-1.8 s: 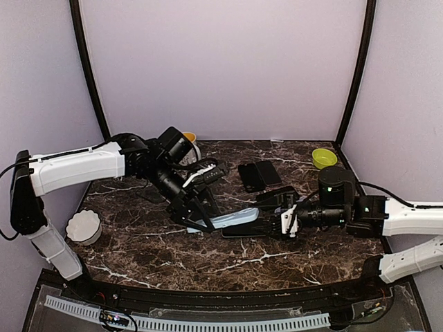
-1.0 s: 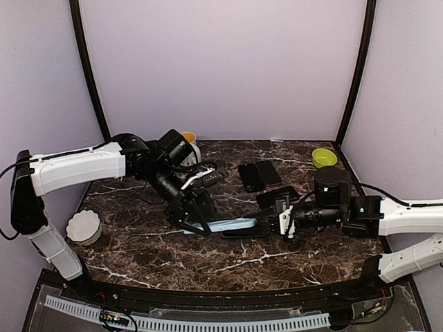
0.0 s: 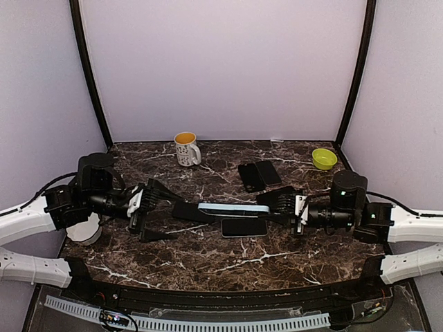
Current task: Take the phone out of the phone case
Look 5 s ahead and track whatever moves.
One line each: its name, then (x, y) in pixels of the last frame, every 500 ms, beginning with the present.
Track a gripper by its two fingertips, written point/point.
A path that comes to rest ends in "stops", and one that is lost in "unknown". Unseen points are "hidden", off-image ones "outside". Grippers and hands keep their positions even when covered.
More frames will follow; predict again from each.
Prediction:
light blue phone case: (234, 208) (224, 224) (218, 230) (215, 233) (213, 238) (214, 247) (213, 250) (212, 252) (211, 249) (209, 235) (212, 209)
pink phone with black screen: (234, 210) (224, 226) (218, 231) (215, 235) (213, 240) (214, 249) (213, 252) (212, 255) (211, 251) (209, 236) (212, 211)
robot's left gripper: (182, 200)/(177, 236) (187, 219)/(178, 245) (188, 229)/(181, 247) (188, 235)/(183, 246) (186, 243)/(181, 252) (187, 255)/(181, 263) (185, 265)/(180, 271) (187, 261)/(182, 269) (189, 249)/(186, 257) (193, 221)/(191, 235) (172, 183)/(176, 212)
robot's right gripper: (259, 216)/(260, 212) (249, 227)/(249, 223) (244, 229)/(243, 225) (240, 231)/(239, 227) (238, 235)/(237, 231) (238, 243)/(237, 239) (235, 251)/(233, 247) (235, 252)/(234, 248) (237, 251)/(236, 247) (227, 239)/(227, 235) (234, 219)/(234, 215)

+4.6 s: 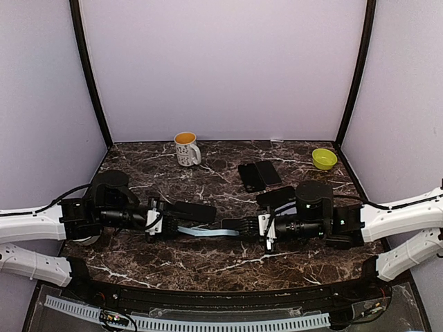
light blue phone case: (208, 232) (214, 201) (219, 170) (220, 149) (209, 135) (198, 139) (192, 139) (189, 141) (186, 141) (186, 140) (186, 152)
pink phone with black screen: (208, 233) (213, 203) (218, 172) (219, 151) (209, 136) (197, 140) (192, 140) (189, 142) (185, 142) (184, 141) (185, 154)
robot's left gripper: (191, 213)/(190, 232) (164, 174)/(170, 204) (156, 165)/(166, 195) (164, 168)/(167, 194) (161, 158)/(156, 180) (159, 149)/(154, 167) (160, 145)/(156, 160) (160, 144)/(155, 164) (158, 145)/(154, 163) (161, 145)/(158, 163) (169, 143)/(170, 159)
robot's right gripper: (227, 238)/(227, 234) (239, 204)/(240, 201) (244, 182)/(245, 179) (245, 167)/(246, 163) (237, 152)/(237, 150) (228, 152)/(227, 151) (222, 153)/(221, 152) (219, 155)/(219, 154) (216, 156)/(215, 155) (215, 159)/(214, 157) (210, 177)/(209, 175)

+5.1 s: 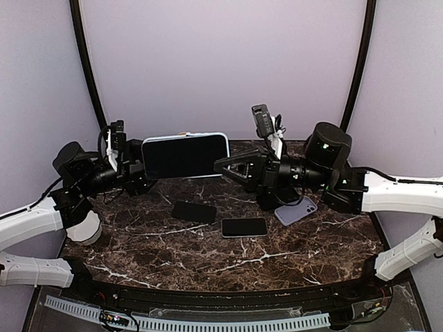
light blue phone case: (186, 155) (223, 151) (227, 183) (220, 194) (217, 198) (212, 200) (205, 205) (205, 204) (205, 209) (210, 222) (211, 228)
pink phone with black screen: (185, 157) (222, 153) (225, 187) (220, 199) (217, 203) (211, 207) (204, 212) (203, 209) (203, 213) (208, 225) (209, 231)
robot's left gripper: (166, 146)/(170, 164) (172, 165)/(175, 188) (183, 187)/(180, 210) (179, 192)/(177, 213) (180, 199)/(176, 220) (178, 198)/(174, 220) (180, 204)/(176, 224) (183, 203)/(182, 207) (187, 208)/(187, 212) (193, 222)/(192, 225) (194, 227)/(194, 230)
robot's right gripper: (215, 165)/(215, 164) (248, 165)/(249, 163) (249, 197)/(250, 193) (246, 206)/(246, 201) (243, 209)/(243, 205) (238, 211)/(238, 207) (231, 217)/(231, 213) (226, 214)/(227, 207) (241, 213)/(246, 190) (229, 205)/(236, 181) (203, 214)/(210, 192)

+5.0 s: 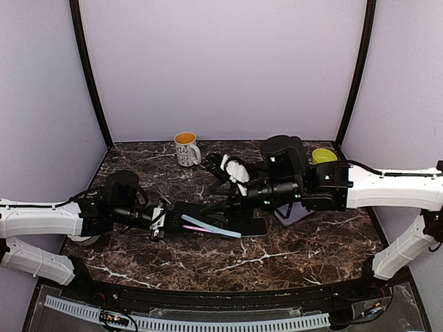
light blue phone case: (211, 228) (212, 228) (211, 228) (211, 228) (211, 228) (211, 227) (210, 223) (206, 216) (272, 217) (249, 204) (230, 194)
pink phone with black screen: (209, 231) (210, 231) (209, 231) (208, 232) (208, 232) (208, 231) (207, 229) (202, 222) (178, 186) (175, 180) (174, 175)
robot's left gripper: (194, 227)/(194, 230) (195, 227)/(195, 230) (195, 227)/(194, 231) (195, 228)/(194, 232) (194, 228)/(193, 231) (193, 226)/(193, 229) (194, 225)/(193, 228) (186, 215)/(186, 218) (165, 185)/(165, 188) (162, 179)/(163, 183) (161, 176)/(162, 179)
robot's right gripper: (202, 215)/(209, 193) (192, 225)/(198, 206) (189, 226)/(193, 214) (188, 225)/(192, 214) (190, 224)/(191, 221) (190, 224)/(192, 221) (193, 225)/(194, 222) (197, 212)/(199, 209) (267, 205)/(269, 202) (244, 194)/(246, 192) (225, 172)/(227, 172)

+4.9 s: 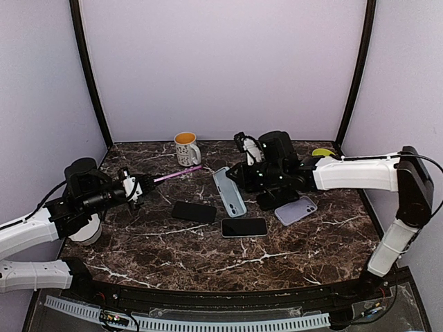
light blue phone case: (230, 192) (229, 200) (229, 204) stops
pink phone with black screen: (174, 175) (175, 175) (181, 186) (194, 211) (200, 233) (200, 245) (201, 248) stops
robot's left gripper: (161, 176)/(162, 180) (161, 175)/(162, 178) (169, 185)/(170, 188) (181, 200)/(181, 201) (184, 233)/(185, 232) (188, 240)/(189, 239) (174, 231)/(187, 225) (131, 176)/(157, 179) (101, 169)/(126, 171) (105, 175)/(129, 178) (102, 177)/(125, 179)
robot's right gripper: (228, 174)/(230, 173) (224, 180)/(229, 180) (233, 170)/(248, 169) (254, 168)/(273, 165) (268, 164)/(291, 162) (274, 167)/(296, 165) (276, 168)/(299, 166) (301, 153)/(326, 154) (333, 169)/(359, 172) (332, 177)/(357, 177) (336, 173)/(359, 176)

